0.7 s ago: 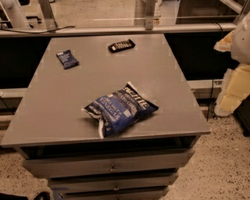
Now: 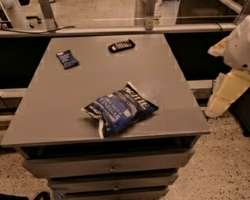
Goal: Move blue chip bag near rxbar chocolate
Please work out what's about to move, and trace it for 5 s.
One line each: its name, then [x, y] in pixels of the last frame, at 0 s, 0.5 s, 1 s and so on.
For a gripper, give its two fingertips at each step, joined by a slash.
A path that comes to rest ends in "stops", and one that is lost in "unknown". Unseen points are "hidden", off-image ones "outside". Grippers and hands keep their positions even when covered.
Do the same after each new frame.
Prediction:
blue chip bag: [119, 110] [119, 110] [119, 110] [119, 110] [118, 109] [116, 103] [117, 99] [123, 94] [140, 82] [141, 76] [145, 58]
white robot gripper with yellow fingers: [208, 114]/[209, 52] [183, 113]/[190, 59] [158, 112]/[171, 66] [147, 115]/[161, 71] [138, 116]/[152, 76] [132, 112]/[142, 83] [134, 106]/[140, 89] [142, 96]/[146, 87] [157, 81]/[161, 75] [157, 75]/[161, 70] [159, 58]/[162, 54]

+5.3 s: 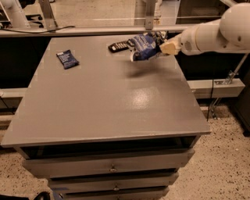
blue chip bag: [148, 46] [153, 35] [159, 24] [157, 25] [154, 29] [151, 36] [150, 38] [150, 38] [152, 37] stops
white robot gripper with yellow fingers: [160, 47]/[163, 43] [165, 37]/[167, 34] [168, 26]/[170, 23] [166, 26]/[168, 24] [163, 32]/[165, 29] [159, 39]/[161, 36] [157, 43]/[160, 39] [155, 46]/[161, 38] [150, 52]/[164, 33] [156, 51]/[172, 29] [163, 52]/[183, 27]

